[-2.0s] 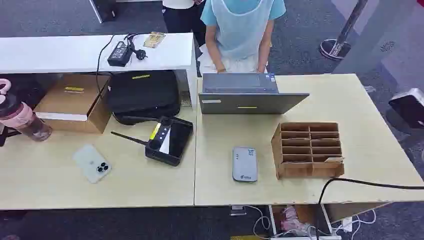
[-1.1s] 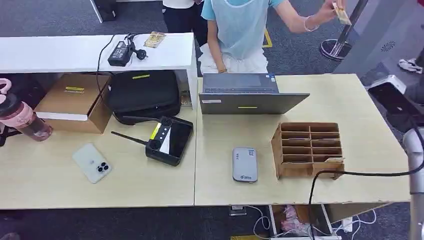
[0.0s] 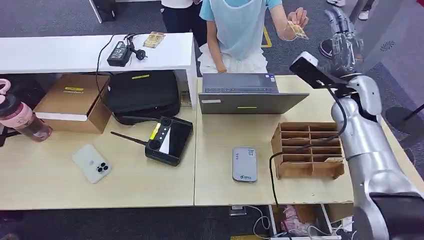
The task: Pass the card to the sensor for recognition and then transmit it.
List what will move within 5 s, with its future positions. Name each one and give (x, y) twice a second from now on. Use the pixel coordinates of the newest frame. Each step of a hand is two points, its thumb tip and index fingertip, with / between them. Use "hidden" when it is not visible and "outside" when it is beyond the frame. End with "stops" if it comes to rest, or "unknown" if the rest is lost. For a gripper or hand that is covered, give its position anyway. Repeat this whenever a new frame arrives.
gold card: (298, 30) (281, 25) (270, 26) (270, 26) (270, 26) (270, 26) (269, 26) (266, 26) (259, 26) (255, 26) (263, 28)
robot hand: (322, 64)/(328, 11) (299, 58)/(301, 6) (282, 55)/(284, 8) (277, 53)/(280, 9) (271, 55)/(274, 13) (264, 57)/(266, 18) (261, 58)/(264, 21) (261, 57)/(265, 20) (256, 55)/(259, 15) (254, 53)/(256, 11) (263, 51)/(269, 11)
human hand on the right: (291, 23)/(297, 23) (275, 19)/(281, 18) (266, 21)/(272, 20) (265, 21)/(271, 21) (265, 21)/(271, 20) (265, 21)/(271, 20) (265, 21)/(272, 20) (263, 21)/(269, 20) (257, 20)/(262, 19) (253, 19)/(259, 19) (261, 22)/(266, 22)

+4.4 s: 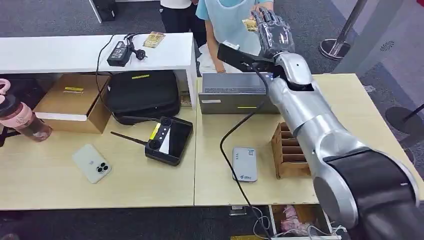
gold card: (253, 25) (261, 27) (270, 29) (275, 31) (276, 33) (278, 34) (283, 33) (285, 34) (285, 36) (286, 39) (289, 41)
robot hand: (252, 53)/(254, 11) (261, 51)/(266, 11) (271, 49)/(279, 11) (277, 48)/(286, 12) (274, 45)/(279, 34) (280, 49)/(291, 15) (289, 49)/(310, 4) (286, 52)/(308, 6) (282, 55)/(302, 10) (282, 56)/(301, 12) (285, 50)/(294, 30)
human hand on the right: (252, 19)/(257, 19) (259, 21)/(265, 21) (267, 24)/(272, 24) (271, 26)/(277, 25) (272, 29)/(278, 28) (272, 29)/(278, 29) (276, 28)/(282, 27) (278, 29)/(284, 28) (277, 31)/(284, 30) (277, 33)/(284, 32) (278, 41)/(286, 40)

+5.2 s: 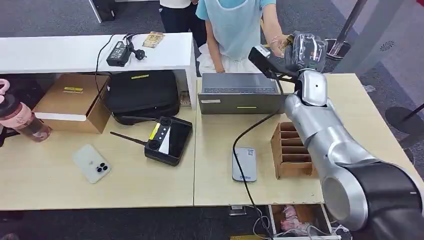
gold card: (290, 41) hidden hidden hidden hidden (388, 71) (321, 103) (265, 115) (253, 125) (260, 138) (254, 147)
robot hand: (287, 48)/(291, 37) (304, 34)/(309, 24) (321, 21)/(327, 11) (345, 15)/(350, 6) (393, 42)/(396, 34) (394, 75)/(399, 64) (322, 105)/(330, 90) (267, 117)/(268, 101) (257, 126)/(253, 112) (262, 139)/(258, 126) (257, 147)/(252, 134)
human hand on the right: (279, 44)/(286, 43) (271, 55)/(276, 56) (263, 66)/(266, 68) (256, 74)/(258, 78) (256, 74)/(258, 78) (256, 74)/(258, 78) (256, 74)/(258, 78) (256, 74)/(258, 78) (256, 74)/(258, 78) (258, 73)/(260, 77) (262, 70)/(263, 75)

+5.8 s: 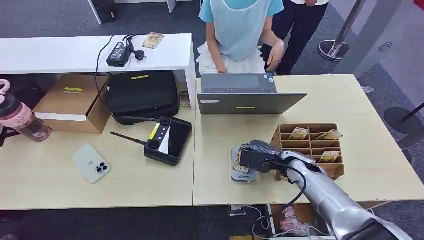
gold card: (244, 160) (241, 164) (238, 166) (237, 165) (236, 162) (237, 158) (239, 154) (245, 136) (259, 74) (268, 26) (269, 26)
wooden slotted organizer: (308, 152) (308, 152) (308, 152) (314, 150) (319, 149) stops
gold card: (298, 135) (295, 135) (294, 135) (301, 133) (306, 132) stops
gold card: (329, 136) (325, 135) (319, 135) (324, 134) (330, 133) (331, 133) (331, 133) (331, 133) hidden hidden hidden
gold card: (329, 158) (329, 158) (329, 158) (334, 156) (340, 155) (341, 155) (341, 155) (341, 155) hidden (341, 155) hidden
robot hand: (248, 160)/(242, 147) (244, 163)/(237, 148) (240, 164)/(232, 150) (240, 163)/(232, 148) (239, 160)/(233, 146) (241, 157)/(235, 143) (243, 153)/(238, 139) (249, 137)/(246, 121) (260, 76)/(267, 57) (269, 31)/(275, 11) (270, 31)/(272, 14)
human hand on the right: (268, 64)/(268, 70) (308, 107)/(316, 114) (325, 123)/(331, 128) (333, 122)/(336, 126) (334, 118)/(345, 118) (306, 102)/(316, 103) (273, 83)/(278, 86) (260, 76)/(262, 80) (259, 75)/(262, 79) (259, 70)/(261, 74) (260, 52)/(264, 53)

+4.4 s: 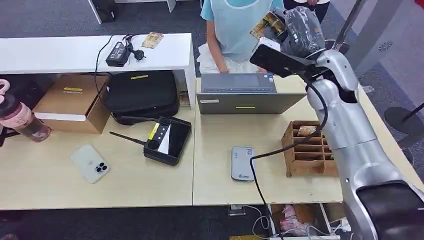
gold card: (268, 27) (269, 26) (270, 25) (269, 30) (268, 35) (263, 36) (244, 23) (223, 31) (184, 33) (171, 40) (172, 39)
robot hand: (268, 31)/(276, 11) (270, 31)/(273, 13) (272, 32)/(270, 16) (272, 35)/(268, 17) (272, 38)/(266, 19) (271, 42)/(265, 19) (269, 46)/(267, 13) (277, 36)/(286, 0) (331, 10)/(344, 0) outside outside
human hand on the right: (258, 74)/(260, 78) (260, 55)/(264, 57) (261, 36)/(267, 36) (261, 38)/(267, 39) (260, 39)/(266, 41) (258, 39)/(263, 41) (248, 32)/(251, 29) (232, 32)/(228, 29) (191, 29)/(186, 25) (180, 32)/(174, 33) (246, 72)/(250, 76)

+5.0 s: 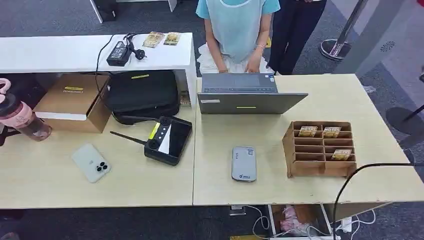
robot hand: outside outside (381, 142)/(389, 105) (380, 138)/(392, 98) (379, 131)/(397, 87) (379, 128)/(400, 80) (381, 129)/(399, 80) (383, 130)/(401, 81) (385, 131)/(403, 82) (388, 141)/(406, 91) (386, 141)/(404, 91)
human hand on the right: (246, 72)/(250, 76) (258, 74)/(260, 78) (258, 74)/(260, 78) (265, 69)/(266, 73) (277, 61)/(276, 65) (293, 71)/(290, 78) (312, 111)/(310, 121) (329, 124)/(326, 132) (345, 131)/(341, 135) (354, 138)/(354, 149) (353, 149)/(353, 158)

